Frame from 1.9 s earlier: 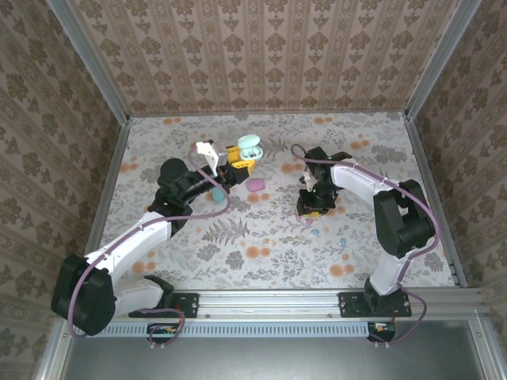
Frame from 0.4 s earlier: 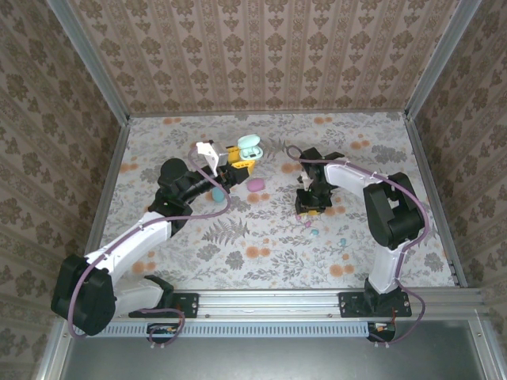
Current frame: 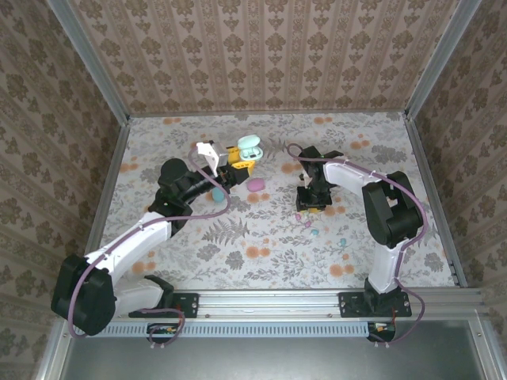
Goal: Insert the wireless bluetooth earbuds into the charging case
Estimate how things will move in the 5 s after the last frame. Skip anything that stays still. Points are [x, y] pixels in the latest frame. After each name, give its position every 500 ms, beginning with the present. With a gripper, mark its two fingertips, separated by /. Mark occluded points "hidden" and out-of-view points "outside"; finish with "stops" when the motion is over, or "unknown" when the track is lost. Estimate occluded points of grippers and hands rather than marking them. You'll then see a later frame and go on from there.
mint green earbud: [307, 215] [307, 215] [307, 215] [307, 215] [306, 213] [306, 212] [305, 211] [305, 211] [305, 211] [299, 202] [286, 182]
robot's right gripper: [302, 211]/[310, 211] [303, 211]/[312, 213] [303, 211]/[310, 213] [303, 211]/[313, 213] [304, 214]/[310, 216] [300, 208]/[306, 209] [300, 210]/[310, 208] [299, 207]/[309, 208] [301, 207]/[307, 207] [301, 204]/[306, 204] [284, 171]/[289, 172]

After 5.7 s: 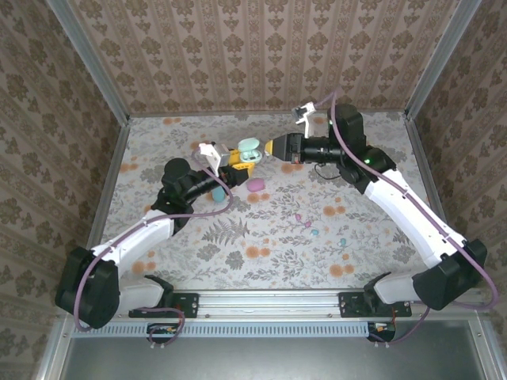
robot's right gripper: [266, 147]/[269, 148] [248, 149]/[251, 150] [245, 151]/[249, 150] [245, 153]/[249, 152] [244, 152]/[248, 152] [244, 152]/[248, 152] [243, 152]/[248, 152] [243, 152]/[248, 151] stops

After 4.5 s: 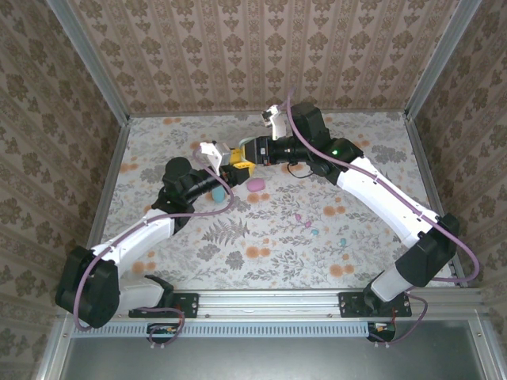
mint green charging case: [250, 150] [250, 150] [250, 150] [258, 152] [260, 153] [261, 154] [260, 152] [259, 150] [260, 150] [286, 147] [293, 161]
robot's left gripper: [248, 155]/[253, 162] [248, 155]/[253, 162] [248, 155]/[253, 162] [254, 157]/[258, 165] [257, 158]/[261, 166] [256, 155]/[261, 163] [256, 151]/[261, 159] [256, 150]/[261, 158] [255, 148]/[262, 161] [248, 146]/[262, 164] [233, 145]/[252, 161]
robot's right gripper: [243, 151]/[249, 150] [244, 149]/[251, 149] [245, 147]/[253, 147] [286, 127]/[295, 132] [264, 133]/[273, 140] [262, 142]/[270, 149] [260, 146]/[265, 154] [259, 148]/[262, 155] [261, 149]/[263, 153] [288, 142]/[290, 147] [297, 170]/[301, 175]

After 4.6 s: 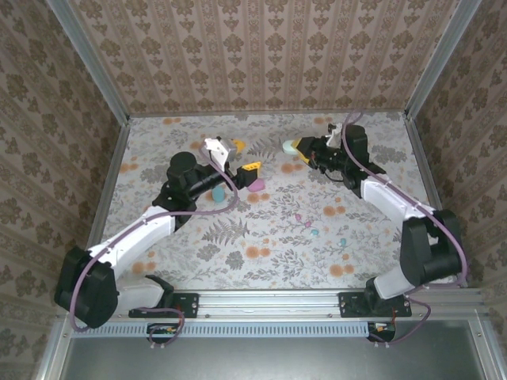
mint green charging case: [292, 146] [294, 165] [295, 173] [296, 174] [297, 174] [297, 174] [297, 174] hidden hidden hidden hidden
pink charging case: [255, 184] [255, 184] [255, 184] [255, 184] [255, 184] [255, 184] [255, 184] [255, 186] [254, 189] [261, 168] [268, 158]
robot's left gripper: [245, 146]/[260, 163] [227, 144]/[248, 159] [215, 144]/[238, 154] [211, 143]/[234, 152] [201, 142]/[225, 147] [189, 156]/[213, 155] [183, 160]/[206, 157] [180, 160]/[204, 157] [182, 161]/[204, 157] [209, 148]/[226, 148] [245, 144]/[257, 149]
robot's right gripper: [294, 145]/[297, 150] [297, 170]/[300, 175] [295, 170]/[300, 175] [299, 173]/[309, 181] [278, 170]/[290, 166] [264, 183]/[266, 168] [261, 190]/[260, 174] [260, 194]/[258, 181] [259, 196]/[258, 187] [261, 175]/[264, 164] [267, 167]/[272, 156]

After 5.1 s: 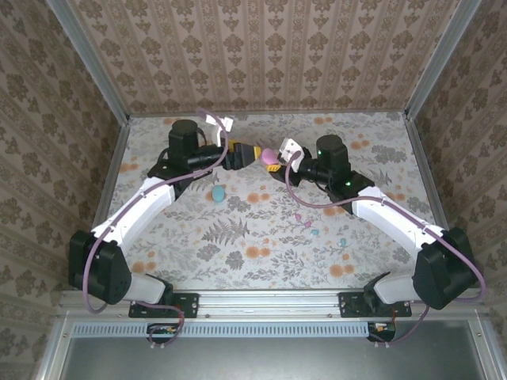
pink charging case: [269, 157] [269, 157] [269, 155] [266, 147] [263, 138] [261, 131] [261, 131] [261, 131] [261, 131] [260, 141] [259, 150]
robot's left gripper: [248, 147]/[260, 151] [259, 149]/[268, 152] [263, 152]/[269, 154] [262, 145]/[264, 145] [255, 131]/[257, 129] [256, 132]/[257, 130] [256, 131]/[257, 129] [256, 131]/[257, 129] [256, 131]/[257, 129] [242, 136]/[250, 149] [246, 147]/[254, 168]
robot's right gripper: [267, 165]/[272, 155] [266, 165]/[271, 155] [266, 163]/[272, 152] [268, 162]/[278, 145] [274, 153]/[284, 135] [260, 143]/[266, 127] [259, 142]/[265, 127] [259, 142]/[265, 127] [260, 140]/[265, 129] [260, 146]/[263, 137] [263, 157]/[263, 149]

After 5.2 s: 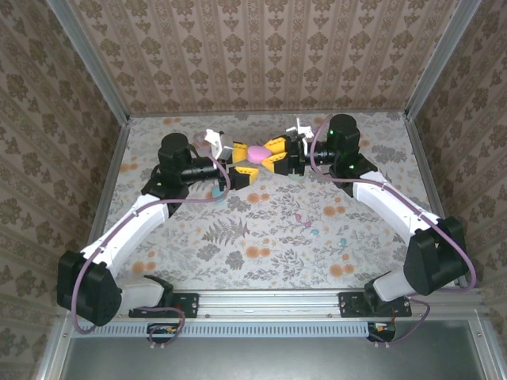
robot's left gripper: [254, 154]/[258, 171] [256, 156]/[260, 170] [256, 156]/[259, 168] [256, 155]/[260, 168] [257, 156]/[260, 167] [257, 156]/[259, 165] [255, 154]/[259, 161] [257, 154]/[261, 162] [257, 152]/[261, 160] [257, 152]/[261, 160] [261, 156]/[264, 164]
robot's right gripper: [263, 161]/[263, 151] [263, 162]/[262, 153] [263, 163]/[263, 153] [263, 163]/[263, 154] [263, 164]/[263, 154] [263, 164]/[265, 148] [270, 161]/[277, 145] [267, 163]/[274, 147] [266, 157]/[275, 142] [266, 151]/[275, 137] [266, 141]/[277, 129]

